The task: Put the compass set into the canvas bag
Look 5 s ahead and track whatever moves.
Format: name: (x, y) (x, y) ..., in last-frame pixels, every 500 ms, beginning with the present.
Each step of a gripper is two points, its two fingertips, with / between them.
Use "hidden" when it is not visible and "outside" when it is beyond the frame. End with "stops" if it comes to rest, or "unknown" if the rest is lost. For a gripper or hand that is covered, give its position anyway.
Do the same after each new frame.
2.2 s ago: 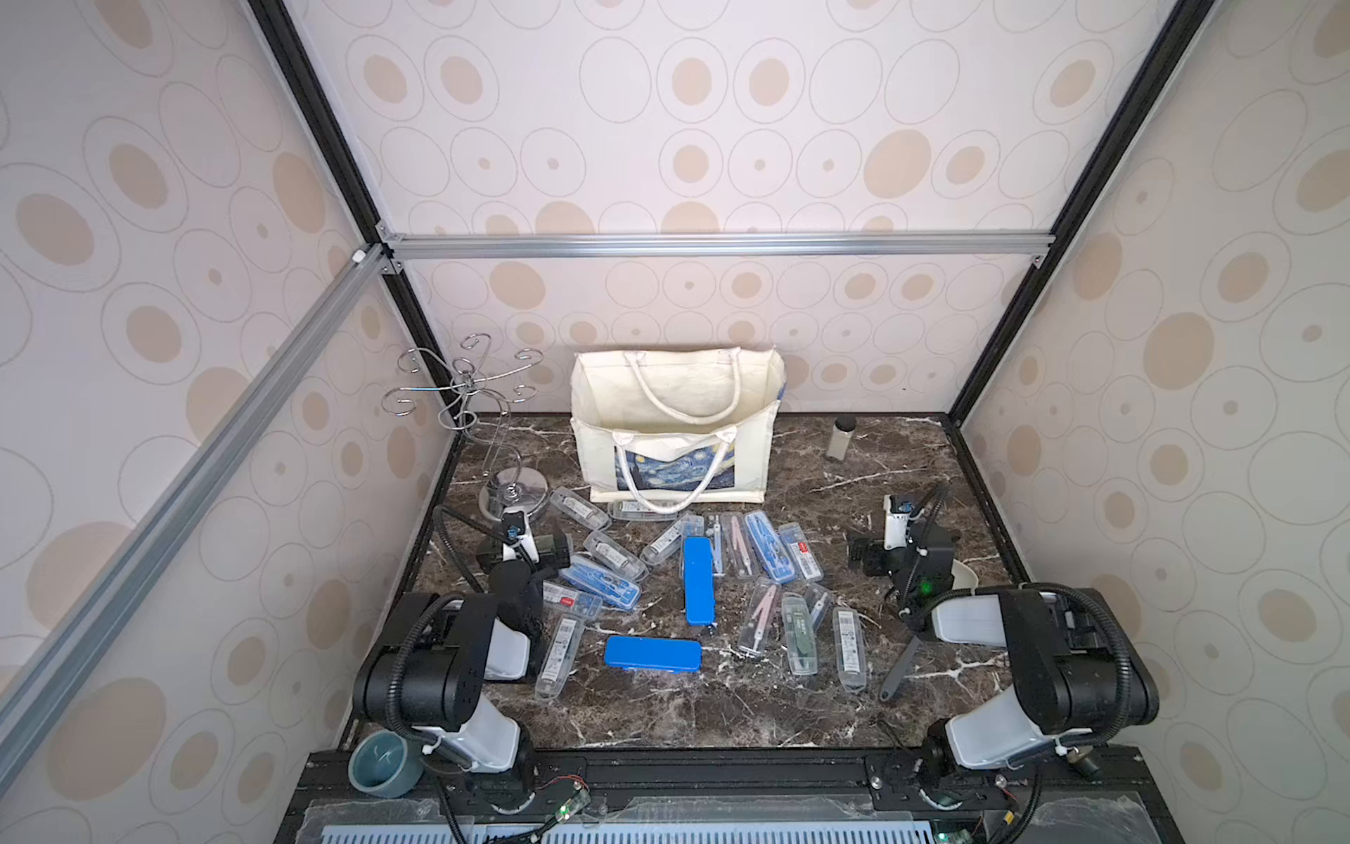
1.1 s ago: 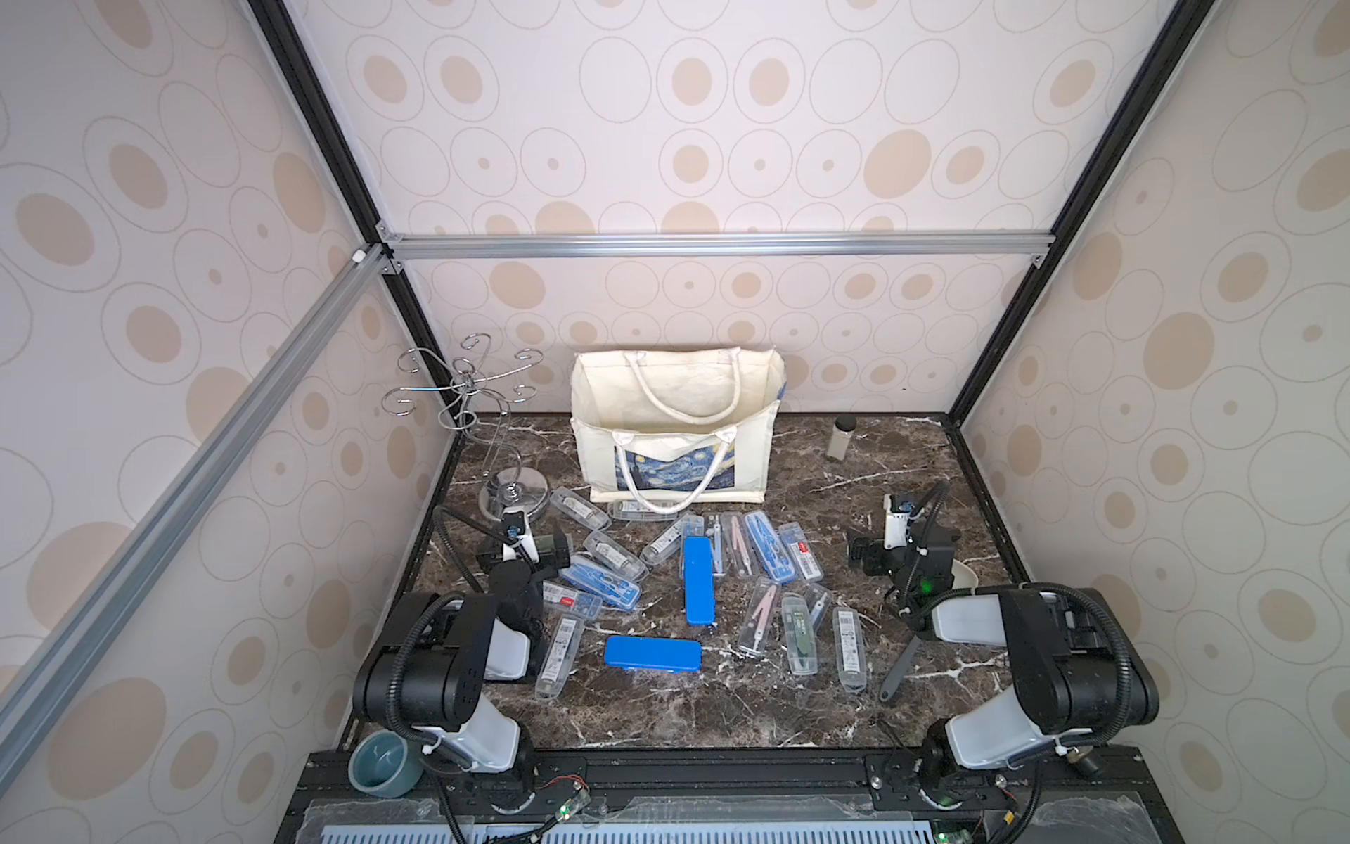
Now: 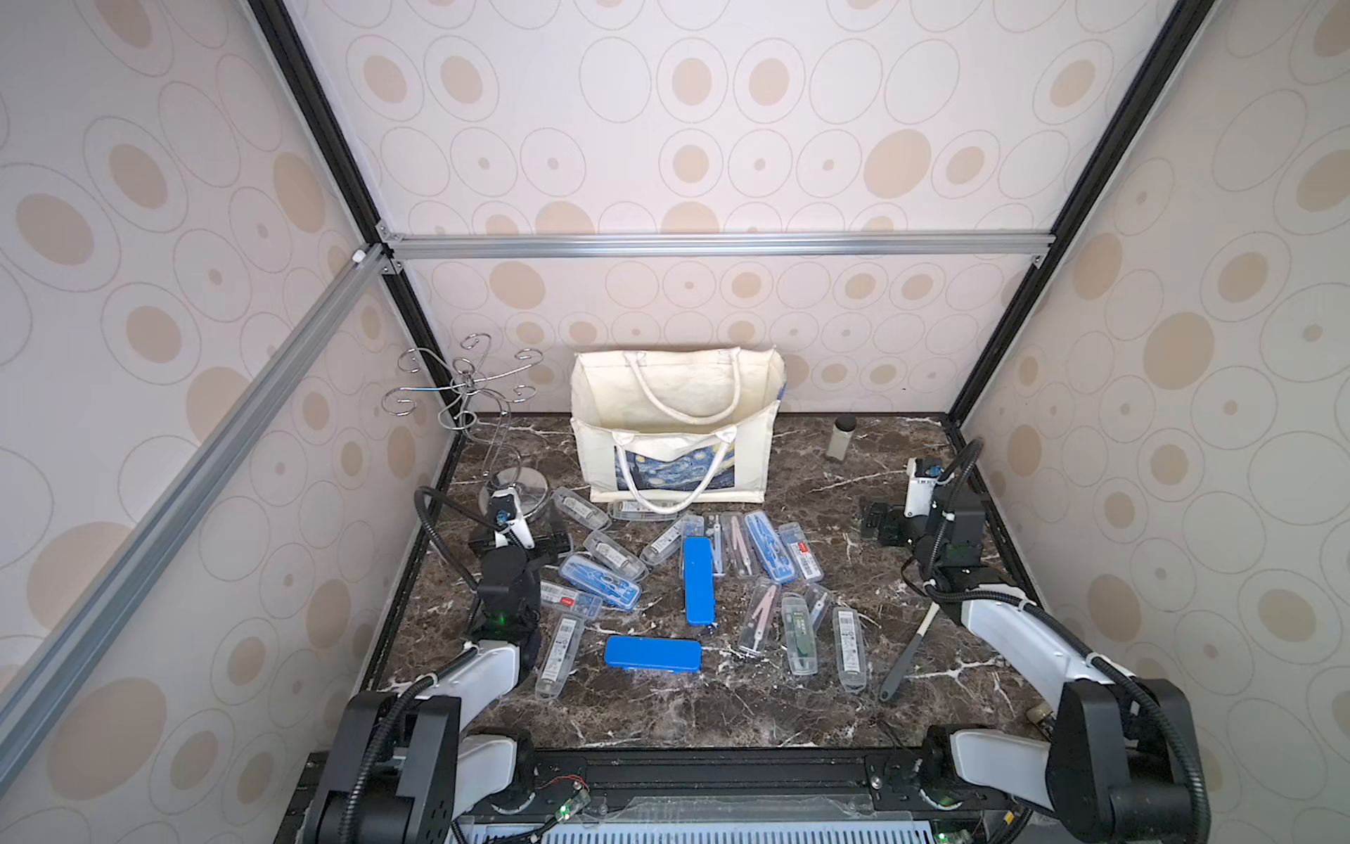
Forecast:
blue compass case: (698, 580) (698, 580) (698, 580) (698, 580) (701, 580) (705, 580) (711, 579) (719, 577) (730, 574) (738, 571) (742, 569)
robot's left gripper: (502, 511)/(557, 501) (589, 530)/(639, 524) (665, 561)/(715, 561) (685, 572)/(731, 573) (684, 593)/(726, 593) (694, 592)/(720, 592) (691, 595)/(716, 597) (715, 586)/(740, 592) (725, 583)/(749, 590) stops
robot's right gripper: (862, 499)/(912, 501) (816, 512)/(862, 512) (815, 521)/(863, 523) (818, 524)/(867, 526) (815, 529)/(863, 531) (813, 530)/(860, 532) (786, 535)/(825, 536) (746, 552)/(768, 550) (740, 546)/(759, 546) (761, 542)/(790, 532) (738, 553)/(753, 544)

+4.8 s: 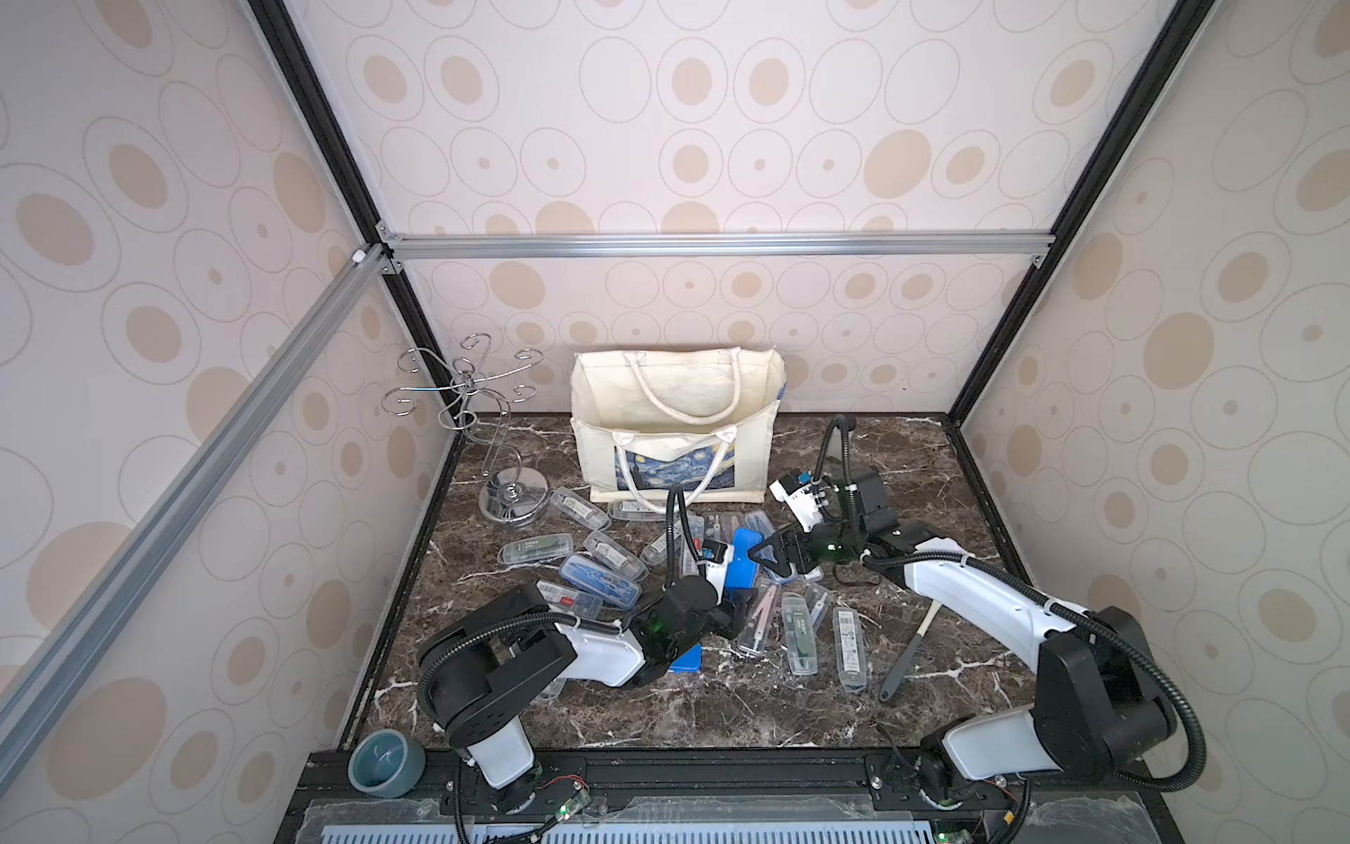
blue compass case: (740, 570) (745, 568) (742, 563) (749, 505) (736, 403) (715, 382) (727, 415) (730, 443) hidden hidden hidden
robot's left gripper: (733, 584)/(756, 592) (739, 581)/(761, 590) (730, 572)/(773, 589) (692, 544)/(741, 561) (680, 554)/(729, 570) (673, 556)/(723, 569) (673, 559)/(723, 572) (673, 559)/(723, 572) (670, 558)/(720, 570) (659, 525)/(711, 530) (638, 487)/(689, 485)
robot's right gripper: (749, 553)/(770, 539) (734, 551)/(741, 547) (734, 545)/(736, 544) (748, 483)/(752, 480) (726, 366)/(731, 363) (707, 363)/(712, 360) (722, 408)/(727, 405) (723, 420)/(730, 415) (723, 425)/(736, 414) (717, 426)/(736, 411) (717, 401)/(739, 386)

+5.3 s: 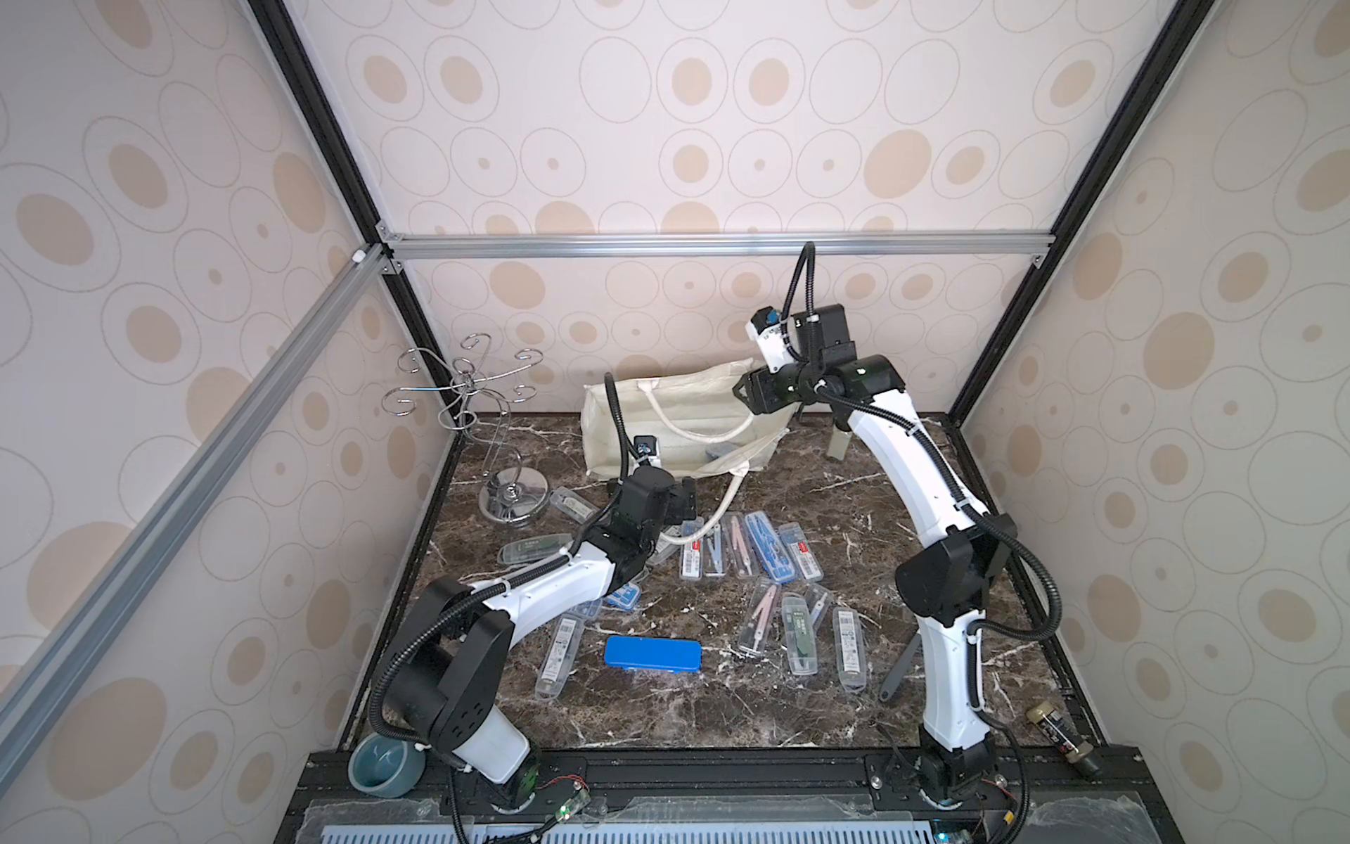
cream canvas bag: (681, 426) (683, 423) (685, 421) (694, 420) (726, 425) (747, 426) stops
robot's left gripper: (636, 479)/(686, 477) (639, 468)/(690, 467) (639, 469)/(690, 468) (639, 467)/(690, 467) (644, 450)/(695, 451) (658, 447)/(709, 450) (664, 423)/(714, 425) (674, 417)/(723, 420) (651, 421)/(704, 427) (634, 452)/(687, 458) (632, 493)/(681, 496)
robot's right gripper: (736, 389)/(761, 378) (778, 370)/(808, 361) (770, 406)/(792, 401) (793, 408)/(793, 408) (824, 419)/(824, 419) (853, 402)/(872, 400) (826, 400)/(859, 397) (816, 427)/(846, 422) (817, 457)/(847, 452) (831, 502)/(864, 497) (795, 566)/(827, 558)

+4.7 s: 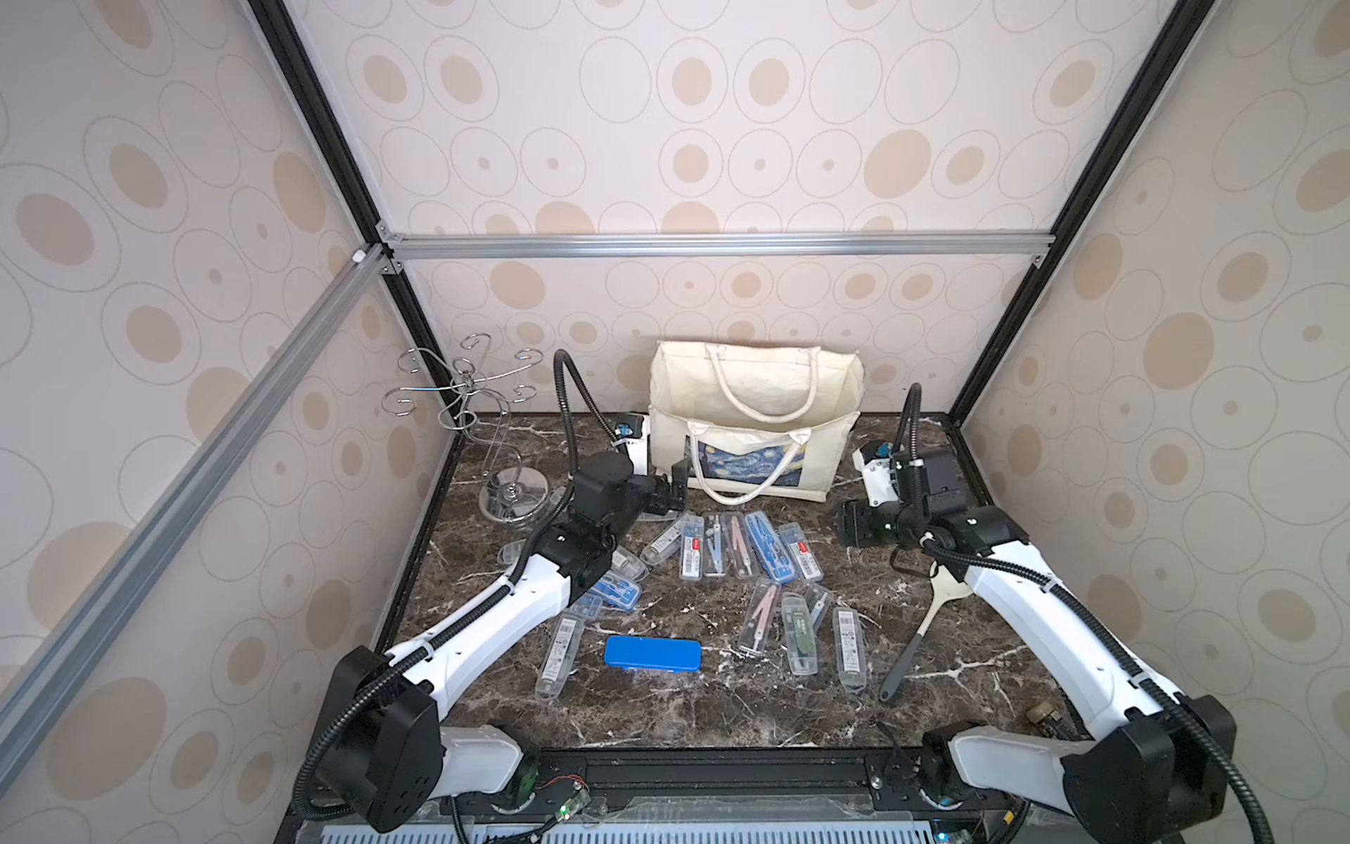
clear greenish compass case: (799, 633) (799, 633) (799, 633) (799, 635) (770, 579) (732, 509) (711, 446) (755, 409) hidden hidden hidden
robot's left gripper: (634, 455)/(687, 460) (632, 515)/(680, 516) (639, 514)/(686, 514) (639, 516)/(685, 516) (638, 518)/(684, 518) (625, 521)/(673, 519) (612, 522)/(660, 520) (603, 525)/(652, 521) stops
robot's right gripper: (825, 518)/(857, 514) (787, 608)/(819, 597) (787, 652)/(823, 643) (787, 653)/(815, 646) (786, 649)/(809, 643) (741, 593)/(762, 583) (698, 448)/(721, 435) (751, 398)/(772, 391) (766, 418)/(785, 406) stops

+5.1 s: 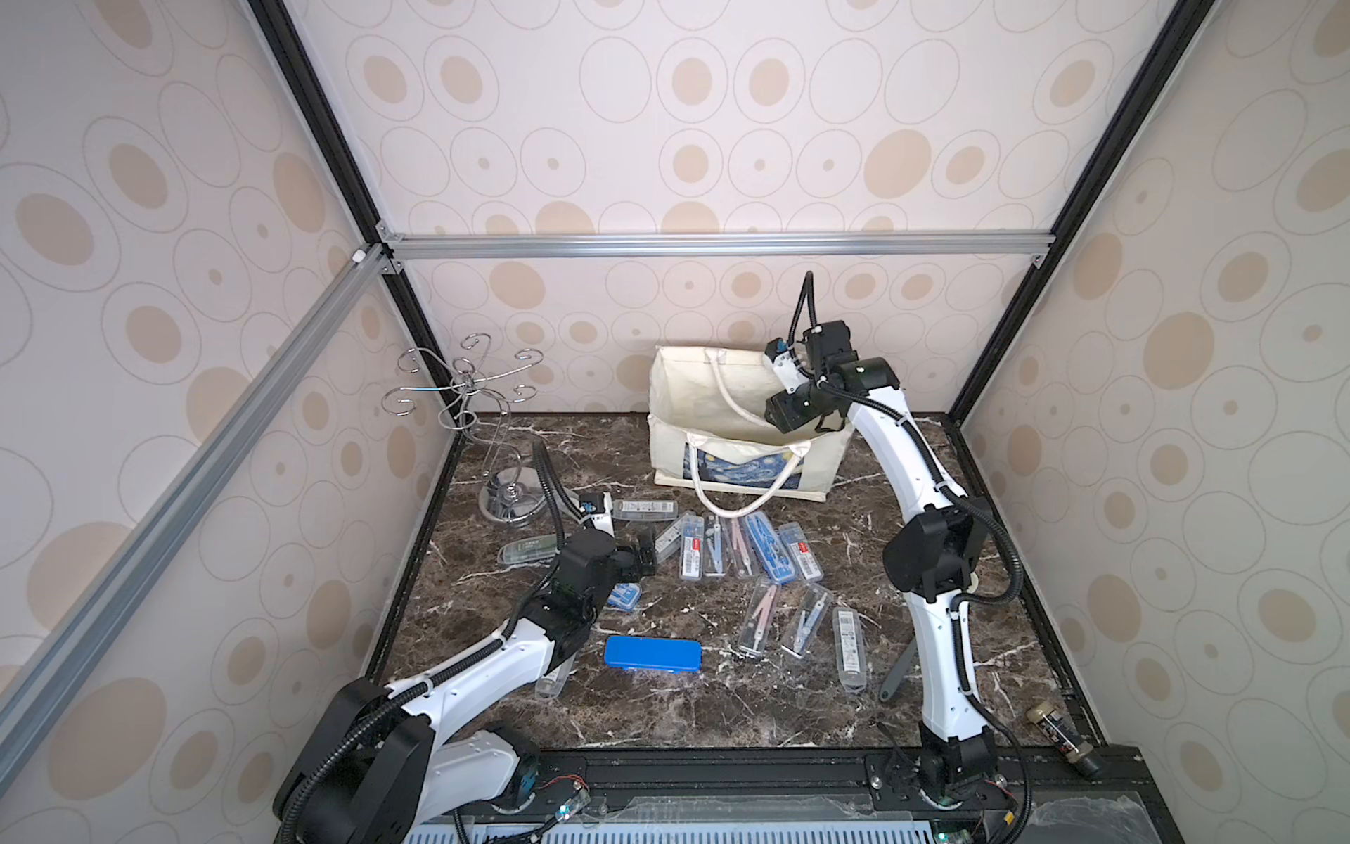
robot's left gripper: (602, 534)/(651, 529) (590, 544)/(639, 533) (578, 551)/(627, 536) (553, 583)/(601, 560) (546, 619)/(594, 592) (555, 651)/(604, 629) (568, 646)/(607, 633) (590, 626)/(618, 619) (582, 632)/(620, 626) (575, 641)/(614, 638) (585, 640)/(616, 638)
robot's right gripper: (766, 416)/(787, 404) (769, 358)/(794, 345) (768, 411)/(791, 399) (762, 491)/(782, 468) (732, 543)/(749, 521) (726, 556)/(742, 537) stops

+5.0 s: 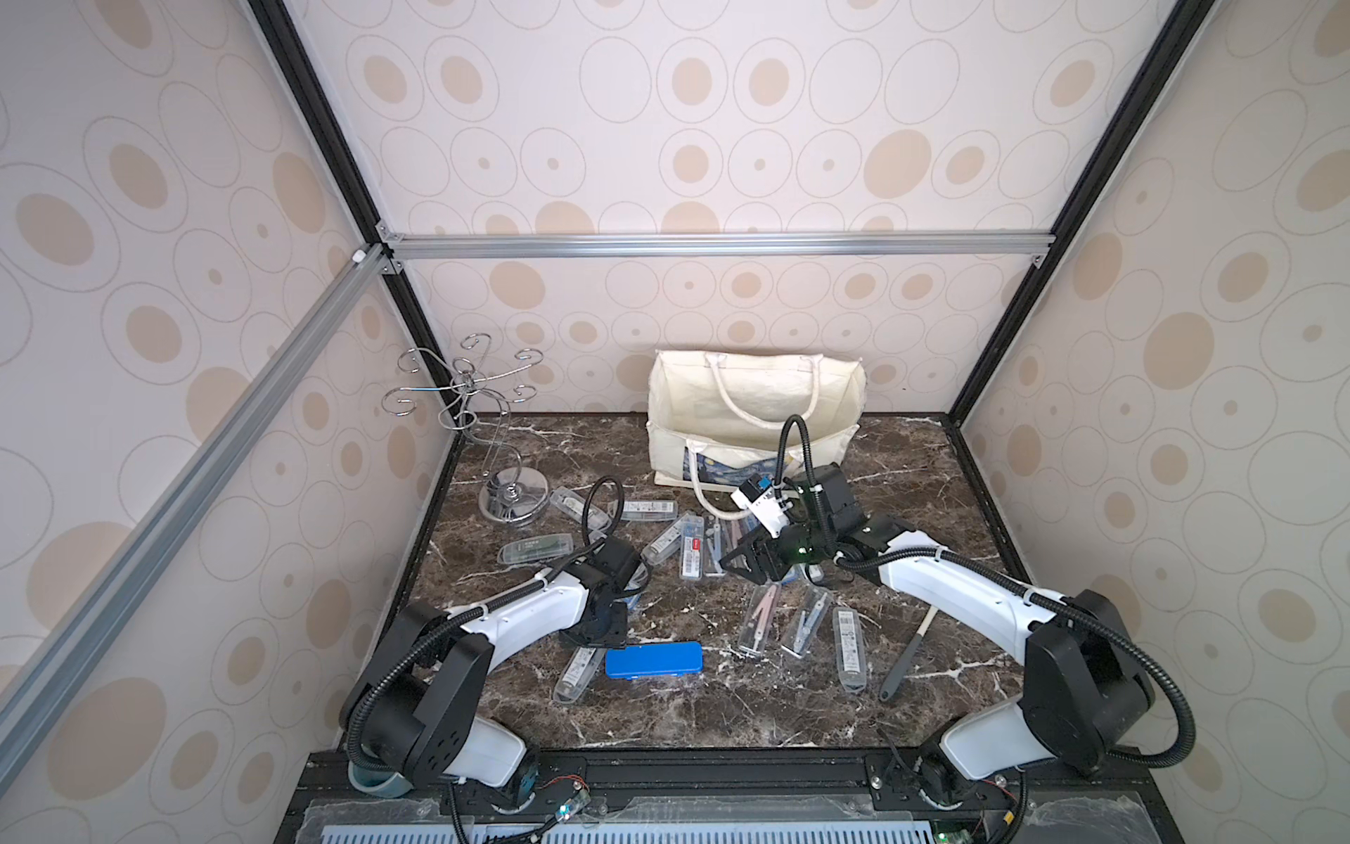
clear compass case with white label: (584, 665) (593, 663) (612, 627) (650, 576) (674, 553) (682, 548) (683, 547) (678, 540) (667, 479) (698, 449) (739, 431)
robot's left gripper: (585, 640)/(616, 638) (590, 637)/(615, 635) (607, 602)/(631, 599) (643, 546)/(663, 541) (666, 529)/(684, 521) (670, 526)/(687, 518) (669, 527)/(687, 518) (628, 514)/(669, 494) (550, 540)/(593, 512) (541, 556)/(583, 526) (545, 559)/(588, 529)
robot's right gripper: (722, 563)/(738, 546) (721, 561)/(737, 544) (722, 560)/(739, 544) (698, 567)/(715, 554) (676, 568)/(693, 557) (671, 555)/(682, 549) (673, 556)/(678, 553) (671, 551)/(676, 548) (662, 500)/(667, 496) (716, 403)/(722, 399) (766, 415)/(771, 413)

